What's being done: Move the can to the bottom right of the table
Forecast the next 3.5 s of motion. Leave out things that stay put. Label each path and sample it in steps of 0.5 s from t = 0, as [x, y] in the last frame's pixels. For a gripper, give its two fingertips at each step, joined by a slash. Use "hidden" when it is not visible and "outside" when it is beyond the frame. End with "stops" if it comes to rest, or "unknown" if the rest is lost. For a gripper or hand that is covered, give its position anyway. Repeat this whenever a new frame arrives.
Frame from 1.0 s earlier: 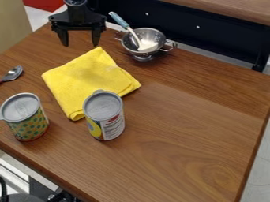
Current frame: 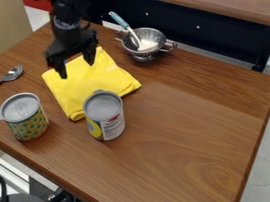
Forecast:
can with yellow and white label: [104, 115] [104, 115] [104, 115] [109, 122] [116, 134] [131, 144] [139, 149] [148, 155]
black robot gripper: [64, 78]/[91, 65] [72, 90]/[97, 74] [78, 103]/[100, 85] [83, 122]/[110, 102] [91, 132]/[119, 112] [103, 140]/[129, 119] [101, 134]/[127, 113] [98, 128]/[124, 107]

